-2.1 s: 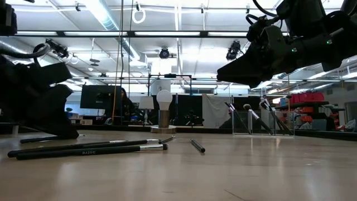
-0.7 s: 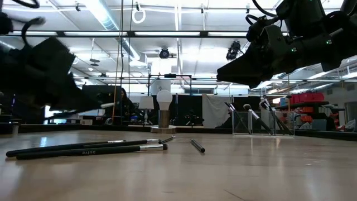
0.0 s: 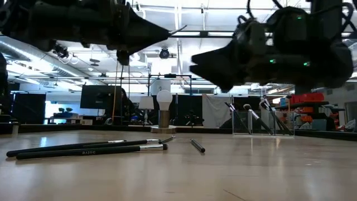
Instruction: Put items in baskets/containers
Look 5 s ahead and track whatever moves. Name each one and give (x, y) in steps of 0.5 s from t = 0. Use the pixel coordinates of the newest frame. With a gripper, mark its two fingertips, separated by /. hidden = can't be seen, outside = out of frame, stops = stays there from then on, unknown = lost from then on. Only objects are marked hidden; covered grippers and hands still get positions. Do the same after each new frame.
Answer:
thin black makeup brush: (153, 40) (153, 41) (184, 54) (216, 66) (240, 80) (240, 99) (240, 117) stops
robot's left gripper: (167, 35)/(168, 35) (169, 35)/(169, 34) (168, 40)/(169, 37) (159, 78)/(164, 71) (160, 78)/(165, 73) (160, 79)/(165, 73) (160, 79)/(165, 73) (159, 79)/(164, 73) (162, 110)/(171, 107) (169, 137)/(178, 138) (171, 141)/(172, 141)
robot's right gripper: (192, 58)/(190, 68) (173, 24)/(172, 36) (176, 31)/(176, 32) (229, 45)/(229, 45) (239, 78)/(239, 78) (238, 102)/(239, 102) (231, 101)/(234, 102) (216, 56)/(219, 59) (233, 74)/(232, 76) (231, 77)/(231, 78) (231, 78)/(231, 79)

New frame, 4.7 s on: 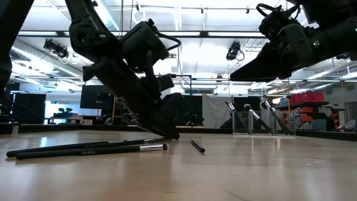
fine-tipped black makeup brush: (167, 140) (174, 138) (182, 137) (192, 139) (192, 138) (192, 138) (201, 116) (213, 90) (218, 82) stops
small black makeup brush: (120, 144) (113, 144) (111, 144) (124, 144) (128, 144) (133, 144) stops
robot's left gripper: (168, 139)/(174, 140) (174, 139)/(174, 139) (199, 112)/(199, 112) (194, 122)/(199, 122) (189, 144)/(194, 146) (187, 151)/(187, 151) (205, 113)/(206, 113) (221, 80)/(221, 80) stops
robot's right gripper: (231, 77)/(231, 79) (231, 78)/(231, 79) (243, 103)/(244, 105) (248, 97)/(249, 103) (247, 95)/(248, 101) (248, 97)/(249, 102) (251, 102)/(251, 107) (229, 82)/(228, 88) (228, 78)/(228, 79) stops

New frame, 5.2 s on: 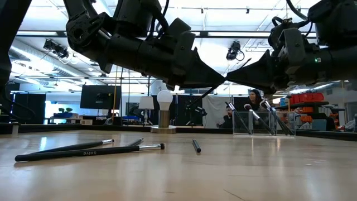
fine-tipped black makeup brush: (219, 83) (243, 83) (273, 70) (263, 100) (264, 114) (264, 118) stops
slim black makeup brush: (196, 146) (196, 146) (196, 146) (196, 146) (196, 146) (196, 146) (196, 146) (196, 146) (196, 146) (212, 143) (201, 142)
robot's left gripper: (217, 84)/(223, 80) (208, 95)/(219, 93) (208, 95)/(219, 93) (208, 96)/(218, 93) (208, 96)/(218, 93) (208, 96)/(218, 93) (186, 95)/(196, 97) (158, 97)/(167, 97) (168, 108)/(183, 104) (171, 107)/(187, 103) (172, 108)/(187, 103)
robot's right gripper: (228, 78)/(228, 78) (248, 76)/(248, 76) (274, 63)/(274, 63) (262, 94)/(262, 94) (259, 106)/(260, 106) (253, 92)/(257, 91) (225, 61)/(226, 64) (222, 95)/(219, 98) (186, 119)/(197, 118) (189, 146)/(201, 144) (201, 162)/(202, 158)

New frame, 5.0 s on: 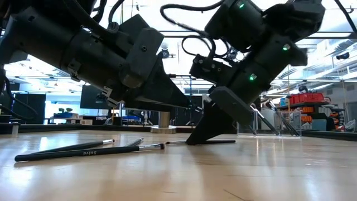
slim black makeup brush: (201, 142) (201, 142) (201, 142) (201, 142) hidden hidden hidden hidden (218, 87) stops
robot's left gripper: (172, 108)/(187, 103) (172, 108)/(187, 103) (173, 107)/(189, 102) (173, 84)/(187, 75) (169, 59)/(181, 50) (197, 0)/outside outside outside (207, 38)/(208, 36) (208, 53)/(209, 51) (208, 51)/(209, 49)
robot's right gripper: (201, 162)/(202, 158) (198, 162)/(196, 159) (205, 161)/(202, 159) (211, 156)/(211, 156) (222, 80)/(221, 81) outside outside outside (216, 61)/(208, 71) (208, 66)/(205, 71) (205, 69)/(205, 70)

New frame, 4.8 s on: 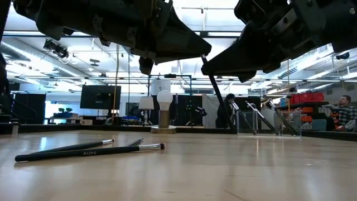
slim black makeup brush: (216, 89) (218, 89) (234, 56) (241, 67) (238, 96) (240, 111) (242, 117) stops
robot's left gripper: (207, 52)/(209, 50) (207, 50)/(212, 43) (189, 33)/(196, 18) (189, 82)/(199, 75) (190, 85)/(199, 78) (189, 85)/(199, 78) (189, 85)/(199, 78) (188, 81)/(197, 73) (119, 83)/(113, 67) (99, 124)/(105, 121) (90, 149)/(97, 152)
robot's right gripper: (205, 69)/(205, 70) (206, 70)/(206, 70) (225, 54)/(225, 54) (239, 59)/(239, 59) (231, 91)/(231, 91) (236, 105)/(238, 105) (233, 95)/(239, 95) (227, 73)/(228, 75) (243, 118)/(241, 118) (230, 120)/(229, 120) (229, 119)/(228, 119)

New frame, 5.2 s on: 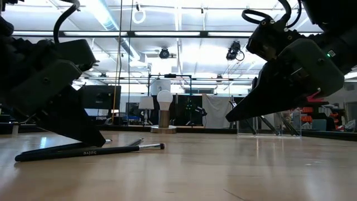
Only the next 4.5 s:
black brush with silver ferrule: (66, 147) (66, 144) (69, 143) (77, 135) (103, 92) (157, 38) (170, 29) (172, 29) (216, 45) (252, 58)
robot's left gripper: (84, 151)/(89, 155) (86, 153)/(88, 154) (90, 151)/(90, 151) (95, 144)/(95, 145) (123, 93)/(123, 93) (184, 28)/(185, 27) (186, 23)/(186, 22) (186, 23)/(186, 21) (180, 47)/(185, 36) (177, 74)/(186, 63)
robot's right gripper: (228, 119)/(228, 119) (228, 118)/(228, 118) (228, 118)/(228, 118) (228, 118)/(228, 118) (230, 113)/(228, 113) (226, 60)/(219, 72) (200, 11)/(200, 30) (200, 16)/(200, 17) (212, 32)/(212, 32) (261, 45)/(261, 45)

